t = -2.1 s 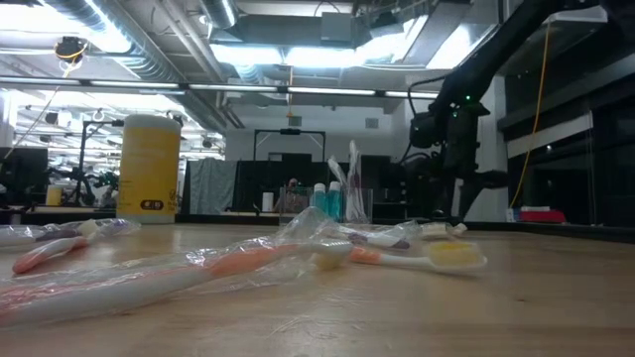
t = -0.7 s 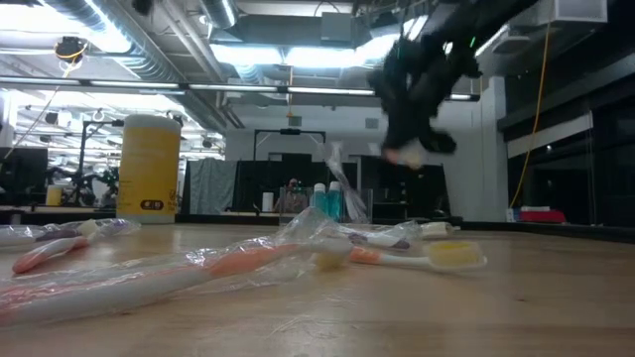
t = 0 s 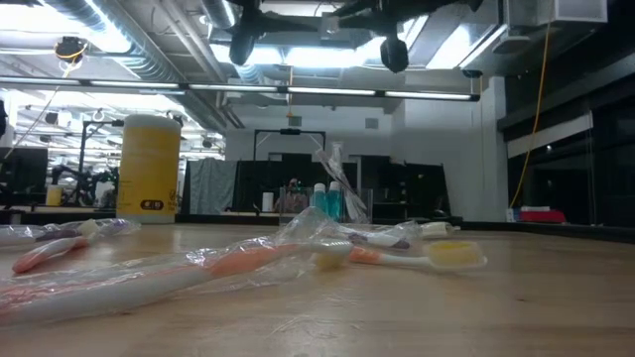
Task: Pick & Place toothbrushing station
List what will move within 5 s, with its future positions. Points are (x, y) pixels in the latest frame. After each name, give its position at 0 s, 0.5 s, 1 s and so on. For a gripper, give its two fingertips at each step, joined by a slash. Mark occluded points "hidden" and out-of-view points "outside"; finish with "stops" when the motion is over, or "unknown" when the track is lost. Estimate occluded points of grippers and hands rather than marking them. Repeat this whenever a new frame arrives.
orange and white toothbrush: (330, 18) (323, 4) hidden hidden hidden hidden hidden hidden hidden hidden hidden
robot's left gripper: (320, 30)/(330, 2) (326, 18)/(329, 9) (332, 1)/outside outside outside outside outside outside outside outside outside
robot's right gripper: (329, 24)/(329, 26) (324, 10)/(325, 12) outside/(322, 1) outside outside outside outside outside outside outside outside

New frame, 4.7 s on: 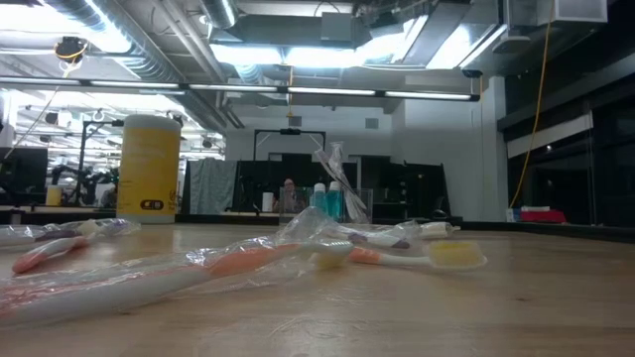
orange and white toothbrush: hidden hidden (278, 2) (279, 49) (289, 116) (292, 161) (288, 180) (286, 183) (289, 189) stops
robot's left gripper: outside outside outside (283, 12)/(284, 11) (285, 98)/(285, 98) (296, 144)/(296, 144) (287, 158)/(293, 156) (270, 109)/(282, 104) (299, 120)/(306, 113) (340, 113)/(344, 110) (387, 168)/(387, 168)
robot's right gripper: outside outside outside outside/(375, 7) outside outside outside outside (499, 29)/(504, 47) (484, 114)/(494, 132) (484, 37)/(488, 57)

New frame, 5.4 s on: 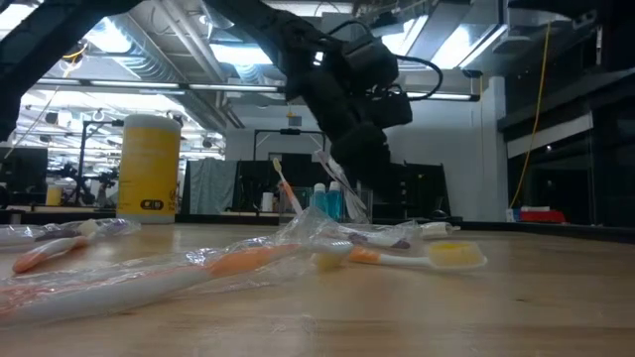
wrapped orange toothbrush: (392, 232) (388, 230) (384, 228) (360, 197) (306, 122) (292, 122) (297, 156) (301, 174) (303, 178) (293, 176) (300, 178)
wrapped purple toothbrush: (367, 237) (375, 239) (384, 241) (391, 242) (396, 244) stops
robot's left gripper: (401, 202)/(400, 203) (406, 208)/(407, 209) (409, 231)/(410, 233) (402, 166)/(402, 166) (316, 90)/(316, 90) (291, 103)/(291, 103) (301, 132)/(301, 132) (308, 144)/(308, 144) (313, 152)/(313, 152) (298, 150)/(304, 145) (290, 143)/(302, 135)
robot's right gripper: outside/(506, 7) outside outside outside outside outside outside outside outside stops

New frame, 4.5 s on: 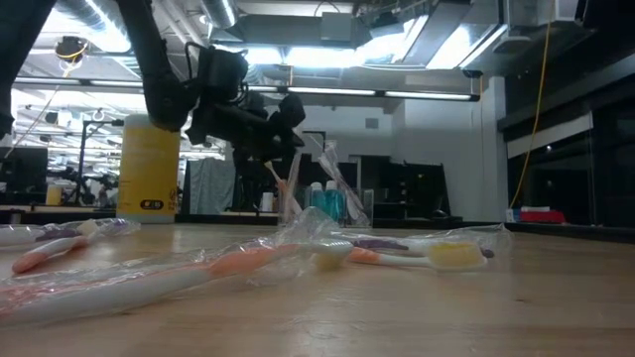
wrapped purple toothbrush: (58, 233) (58, 233) (58, 233) (58, 233) (58, 233) (58, 233) (58, 233) (58, 233) (142, 192) (290, 120) (343, 118)
orange toothbrush with pale bristles: (58, 247) (58, 247) (58, 247) (58, 247) (58, 247) (58, 247) (58, 247) (58, 247) (111, 249) (191, 253) (193, 257)
robot's left gripper: (298, 150)/(304, 145) (290, 143)/(302, 135) (274, 164)/(281, 159) (291, 198)/(291, 197) (287, 200)/(288, 200) (241, 197)/(241, 197) (125, 186)/(137, 184) (113, 233)/(138, 229) (185, 211)/(187, 210) (282, 63)/(283, 62) (358, 81)/(358, 81)

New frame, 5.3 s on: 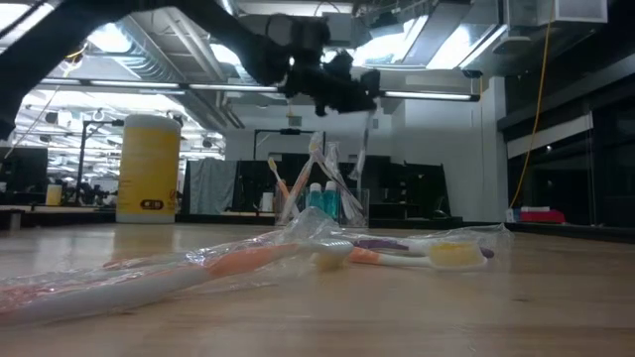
orange and white toothbrush: (284, 188) (285, 189) (285, 189) (285, 189) (285, 189) (285, 189) (291, 189) (303, 190) stops
wrapped purple toothbrush: (364, 139) (363, 174) (363, 177) (364, 181) (364, 184) (364, 184) (369, 182) (376, 183) stops
robot's left gripper: (374, 106)/(375, 106) (373, 137)/(374, 136) (370, 149)/(373, 148) (371, 143)/(382, 140) (354, 126)/(367, 124) (347, 160)/(354, 160) (349, 204)/(349, 204) (356, 164)/(356, 164) (291, 111)/(292, 111) (277, 161)/(289, 153) (262, 203)/(290, 188)

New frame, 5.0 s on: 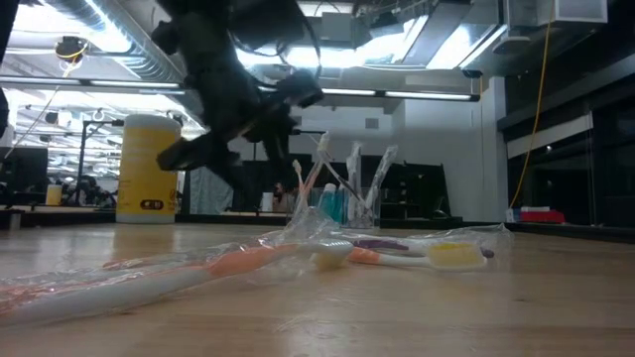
wrapped purple toothbrush: (397, 244) (403, 215) (410, 185) (407, 128) (397, 53) (390, 23) (380, 26) (365, 27) (353, 35) (360, 98) (357, 152)
robot's left gripper: (262, 203)/(290, 188) (306, 247)/(331, 232) (351, 206)/(351, 205) (368, 54)/(369, 54) outside outside outside outside outside outside outside
robot's right gripper: outside outside outside outside outside outside outside/(373, 15) outside (352, 17)/(353, 19) (366, 73)/(367, 74) (355, 125)/(356, 126)

